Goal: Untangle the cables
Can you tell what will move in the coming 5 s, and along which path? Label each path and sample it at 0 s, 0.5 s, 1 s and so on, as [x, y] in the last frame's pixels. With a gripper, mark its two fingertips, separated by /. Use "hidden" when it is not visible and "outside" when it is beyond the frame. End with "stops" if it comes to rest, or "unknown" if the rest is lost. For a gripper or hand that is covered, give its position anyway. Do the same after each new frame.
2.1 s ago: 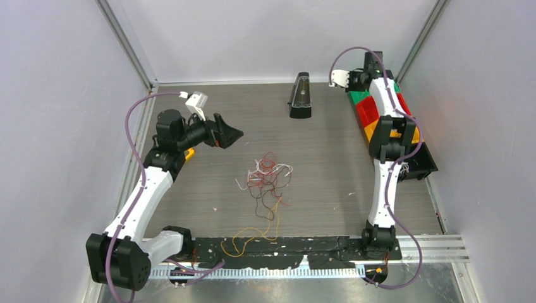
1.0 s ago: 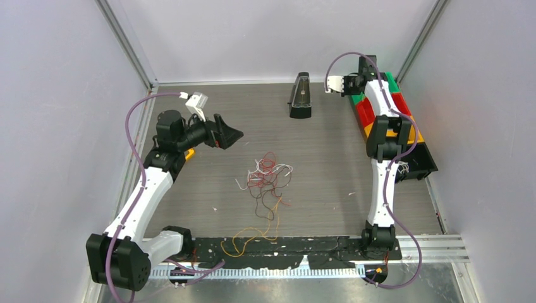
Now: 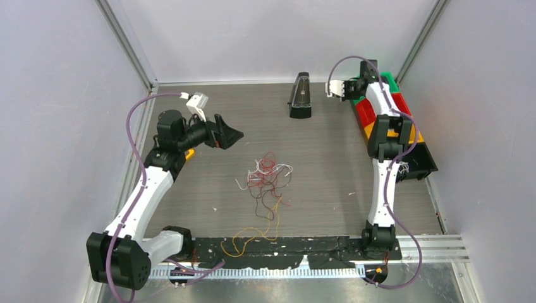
yellow cable: [254, 234] [254, 234] [254, 234] [254, 234] [254, 234] [254, 234] [254, 234] [254, 234] [251, 228] [248, 182] [243, 163]
dark brown cable: [266, 197] [266, 197] [266, 197] [266, 197] [266, 197] [266, 197] [266, 197] [266, 197] [268, 190] [264, 178] [262, 167]
robot's left gripper: [226, 128]/[243, 133] [226, 128]/[243, 132] [226, 128]/[243, 132] [226, 128]/[243, 133] [225, 130]/[242, 136] [240, 182]/[244, 203] [256, 221]/[250, 241] [266, 222]/[260, 240] [265, 227]/[265, 228] [253, 161]/[253, 162] [251, 147]/[251, 147]
robot's right gripper: [344, 94]/[344, 93] [363, 85]/[363, 84] [368, 86]/[368, 86] [361, 92]/[361, 81] [357, 95]/[361, 73] [324, 137]/[335, 119] [301, 166]/[312, 158] [293, 164]/[306, 159] [286, 165]/[298, 160] [286, 153]/[298, 145] [285, 156]/[291, 137]

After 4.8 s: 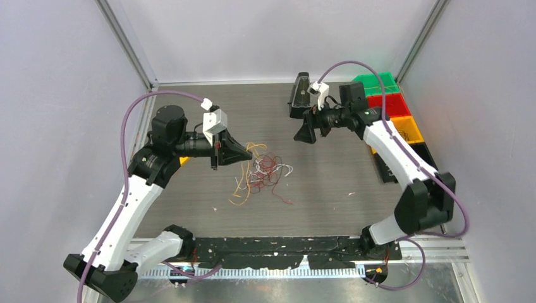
yellow cable: [246, 173] [240, 153] [233, 133] [222, 110] [206, 90] [168, 54] [196, 77] [209, 89] [214, 95] stops
dark brown cable: [264, 172] [261, 163] [258, 154] [255, 137] [250, 117] [224, 125] [218, 139] [223, 146] [227, 149] stops
red cable: [268, 174] [268, 175] [267, 175] [271, 172] [276, 171] [284, 171] [285, 173] stops
white cable: [265, 174] [264, 173] [264, 172] [268, 170] [275, 167] [283, 167] stops
robot's left gripper: [253, 155]/[253, 155] [251, 143]/[251, 143] [230, 101]/[230, 101] [214, 68]/[214, 68] [194, 55]/[194, 56] [124, 4]/[125, 4] [176, 35]/[177, 36] [204, 59]/[204, 59] [203, 63]/[203, 63] stops
robot's right gripper: [294, 139]/[305, 127] [265, 162]/[270, 142] [255, 153]/[256, 153] [270, 154]/[270, 153] [291, 155]/[291, 155] [307, 162]/[308, 161] [303, 168]/[313, 159] [245, 132]/[253, 112] [211, 129]/[211, 128] [246, 144]/[256, 129] [208, 129]/[212, 122]

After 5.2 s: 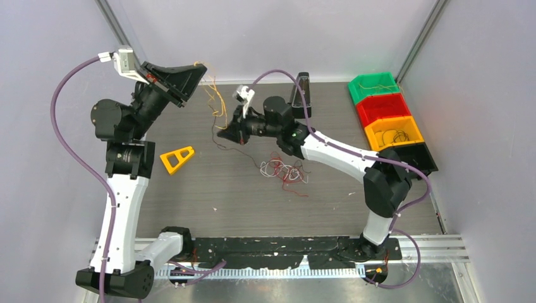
yellow cable: [215, 98] [216, 99] [216, 100] [228, 118] [244, 146] [252, 160] [277, 127] [336, 81] [376, 61] [372, 80] [376, 82]
dark brown cable: [228, 143] [230, 145] [237, 153] [249, 170] [254, 178] stops
robot's left gripper: [204, 64]/[204, 64] [205, 65]/[205, 65] [205, 66]/[206, 66] [221, 86]/[221, 86] [254, 122]/[255, 123] [264, 133]/[264, 134] [259, 125]/[260, 132] [237, 106]/[252, 127] [238, 111]/[254, 128] [232, 115]/[250, 131] [228, 118]/[247, 133]
robot's right gripper: [219, 133]/[219, 133] [240, 151]/[249, 135] [212, 125]/[212, 125] [267, 155]/[278, 141] [262, 121]/[268, 91] [254, 148]/[253, 120] [262, 133]/[262, 132] [340, 75]/[340, 74] [376, 62]/[376, 61] [373, 79]/[374, 78] [364, 82]/[381, 68]

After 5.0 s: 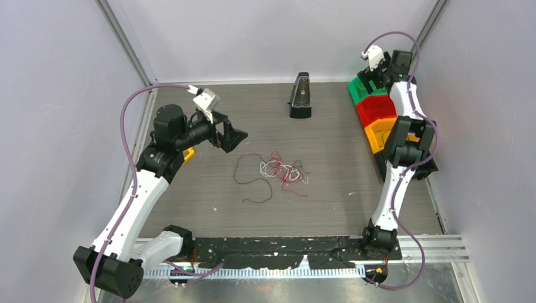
dark brown cable: [254, 178] [254, 178] [254, 178] [250, 166] [247, 154] [231, 130] [225, 119] [253, 141] [248, 160] [251, 142] [251, 135]
robot's left gripper: [229, 118]/[247, 133] [235, 144]/[247, 148] [239, 153]/[252, 155] [243, 163]/[250, 164] [243, 133]/[244, 134] [209, 83]/[210, 83] [213, 78]/[214, 78] [248, 112]/[249, 112] [247, 101]/[247, 102] [219, 92]/[219, 92] [242, 132]/[242, 132]
robot's right gripper: [364, 84]/[380, 71] [327, 100]/[342, 83] [284, 169]/[294, 156] [286, 172]/[296, 160] [291, 175]/[300, 163] [294, 177]/[303, 163] [299, 176]/[309, 160] [274, 137]/[280, 108] [223, 145]/[225, 129] [245, 138]/[245, 138] [246, 118]/[246, 118]

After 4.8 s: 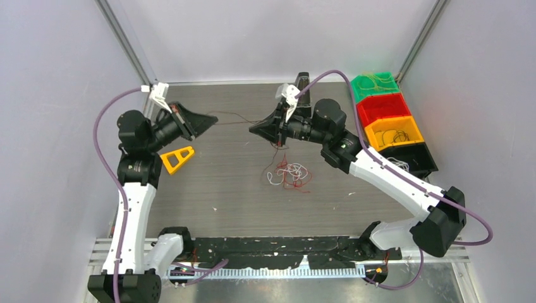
dark brown cable: [254, 131] [248, 140] [252, 130] [257, 126] [262, 141] [263, 150] [252, 153] [246, 149] [251, 150] [252, 157] [253, 162]
robot's left gripper: [215, 116]/[215, 116] [255, 128]/[255, 128] [207, 114]/[222, 129] [232, 108]/[242, 143] [242, 110]/[255, 139] [251, 141]/[251, 141] [248, 136]/[248, 137] [241, 127]/[241, 128] [247, 126]/[247, 127] [253, 132]/[253, 132] [249, 133]/[250, 134]
robot's right gripper: [252, 127]/[252, 126] [238, 109]/[239, 109] [258, 90]/[258, 90] [257, 122]/[257, 121] [253, 134]/[253, 133] [261, 132]/[261, 131] [280, 153]/[284, 125] [279, 164]/[276, 134] [277, 154]/[279, 126] [251, 159]/[252, 135] [261, 145]/[266, 121]

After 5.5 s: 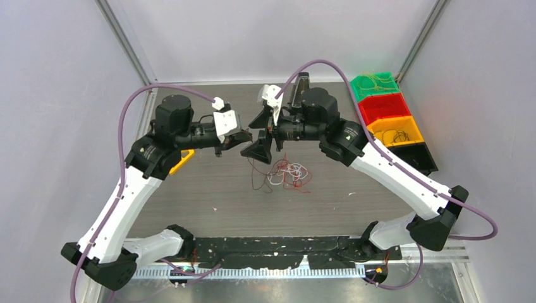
dark brown cable: [262, 168] [246, 176] [253, 171] [248, 157] [256, 150] [265, 134] [267, 141] [259, 153] [266, 154] [261, 159] [263, 149]
robot's left gripper: [253, 137]/[254, 138] [253, 140]/[253, 141] [255, 135]/[255, 136] [255, 113]/[255, 114] [245, 105]/[246, 106] [245, 145]/[245, 146] [265, 146]/[265, 147] [266, 128]/[267, 128] [273, 124]/[273, 125] [276, 120]/[276, 120] [269, 112]/[269, 112]
robot's right gripper: [242, 152]/[249, 126] [251, 167]/[252, 153] [249, 172]/[247, 143] [240, 175]/[236, 149] [239, 151]/[239, 151] [261, 114]/[262, 113] [285, 110]/[285, 109] [283, 160]/[290, 138] [273, 142]/[275, 115] [253, 152]/[254, 132] [264, 165]/[259, 141]

